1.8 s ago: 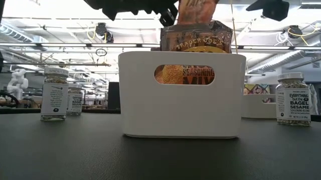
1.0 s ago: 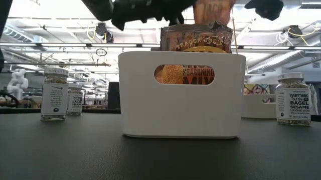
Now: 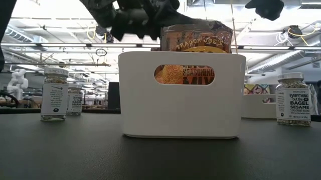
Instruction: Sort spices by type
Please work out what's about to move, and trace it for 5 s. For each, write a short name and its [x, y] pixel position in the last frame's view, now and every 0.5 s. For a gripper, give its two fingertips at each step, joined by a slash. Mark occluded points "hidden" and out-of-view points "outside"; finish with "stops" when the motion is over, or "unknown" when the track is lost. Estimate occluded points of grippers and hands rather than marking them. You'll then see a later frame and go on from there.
bagel seasoning jar: [293, 100] [293, 100] [293, 100] [293, 100] [293, 100] [293, 100] [293, 100] [293, 100] [293, 100] [293, 100] [279, 99]
left gripper: [210, 24]/[206, 28] [201, 40]/[198, 44] [195, 50]/[190, 54] [191, 38]/[181, 48] [175, 19]/[164, 33] [148, 13]/[139, 23] [132, 8]/[136, 25] [137, 18]/[141, 39] [139, 25]/[142, 47] stops
right gripper: [244, 7]/[257, 0] [244, 7]/[257, 0] [244, 7]/[257, 0] [244, 8]/[257, 0] [248, 13]/[257, 0] [254, 21]/[260, 9] [264, 35]/[270, 45] [276, 61]/[294, 52] [278, 71]/[300, 67] [280, 81]/[301, 80] [269, 81]/[282, 81]

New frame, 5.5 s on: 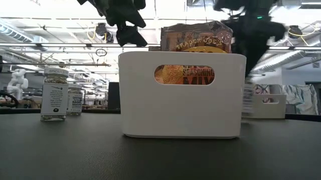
bagel seasoning jar: [243, 96] hidden hidden hidden hidden hidden hidden hidden hidden hidden [241, 69]
left gripper: [146, 26]/[147, 45] [149, 24]/[150, 43] [153, 24]/[153, 43] [166, 35]/[162, 48] [170, 58]/[166, 65] [173, 81]/[170, 82] [188, 64]/[184, 67] [203, 52]/[199, 55] [220, 46]/[215, 50] [236, 52]/[231, 57] [241, 59]/[235, 64]
right gripper: [237, 80]/[244, 80] [206, 78]/[214, 78] [200, 77]/[211, 77] [209, 68]/[223, 67] [228, 69]/[235, 63] [246, 71]/[248, 59] [246, 71]/[248, 59] [246, 71]/[248, 60] [246, 71]/[248, 60] [246, 71]/[248, 60] [249, 72]/[248, 57]

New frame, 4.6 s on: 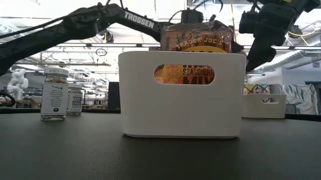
bagel seasoning jar: hidden [241, 69] [243, 74] [244, 78] [245, 81] hidden hidden hidden hidden hidden hidden
white plastic bin: [258, 106] [258, 106] [259, 106] [260, 106] [256, 106] [250, 106] [247, 106] stops
left gripper: [240, 54]/[234, 59] [241, 60]/[235, 65] [241, 65]/[235, 70] [242, 70]/[236, 74] [242, 72]/[236, 76] [238, 78]/[232, 82] [235, 82]/[226, 85] [234, 74]/[224, 77] [222, 52]/[212, 57] [190, 24]/[182, 31] [167, 14]/[163, 21]
right gripper: [246, 71]/[248, 60] [249, 72]/[248, 56] [251, 52]/[251, 34] [253, 33]/[254, 11] [253, 26]/[254, 4] [251, 27]/[251, 5] [250, 28]/[250, 6] [250, 28]/[250, 7] [253, 42]/[251, 26] [249, 64]/[241, 58] [235, 71]/[226, 68]

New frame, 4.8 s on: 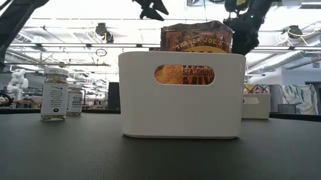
white plastic bin: [245, 106] [245, 106] [245, 106] [245, 106] [246, 106] [250, 106] stops
left gripper: [169, 14]/[164, 21] [166, 14]/[161, 21] [163, 14]/[159, 21] [162, 14]/[157, 20] [162, 14]/[157, 20] [162, 13]/[157, 20] [156, 15]/[152, 22] [143, 19]/[138, 26] [104, 47]/[95, 50] [85, 75]/[75, 75] [77, 85]/[68, 84]
right gripper: [235, 67]/[226, 64] [234, 77]/[225, 75] [234, 87]/[225, 85] [234, 93]/[226, 92] [236, 93]/[229, 92] [240, 93]/[233, 93] [240, 90]/[231, 89] [236, 81]/[226, 79] [228, 66]/[216, 63] [225, 64]/[213, 61] [225, 64]/[213, 61]

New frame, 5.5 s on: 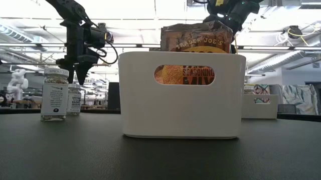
bagel seasoning jar: [73, 100] [73, 100] [74, 98] [78, 93] [132, 53] hidden hidden hidden hidden hidden hidden
left gripper: [82, 85]/[71, 84] [80, 91]/[70, 89] [80, 95]/[71, 92] [84, 87]/[74, 84] [134, 44]/[122, 49] [185, 47]/[176, 52] [207, 63]/[199, 66] [208, 70]/[197, 72] [194, 60]/[181, 62] [176, 52]/[165, 55] [162, 49]/[152, 54]
right gripper: [221, 65]/[209, 62] [221, 65]/[209, 62] [221, 65]/[210, 62] [223, 66]/[212, 63] [227, 50]/[222, 40] [237, 40]/[234, 31] [243, 36]/[240, 29] [243, 35]/[240, 28] [235, 37]/[233, 28] [226, 45]/[223, 35] [220, 57]/[215, 49]

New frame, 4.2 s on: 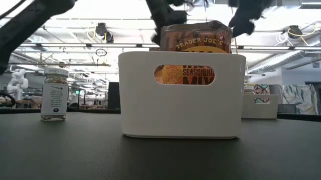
left gripper: [185, 54]/[172, 56] [171, 51]/[159, 54] [156, 48]/[147, 53] [142, 45]/[134, 51] [144, 44]/[135, 51] [146, 42]/[136, 49] [146, 40]/[137, 48] [146, 42]/[136, 50] [146, 42]/[136, 50] [145, 41]/[136, 50] [130, 37]/[121, 50]
right gripper: [230, 39]/[228, 27] [223, 50]/[220, 41] [217, 61]/[211, 55] [211, 73]/[203, 69] [223, 62]/[217, 60] [233, 69]/[227, 66] [242, 79]/[236, 77] [244, 91]/[237, 89] [243, 90]/[234, 88] [237, 80]/[227, 78] [221, 59]/[211, 56]

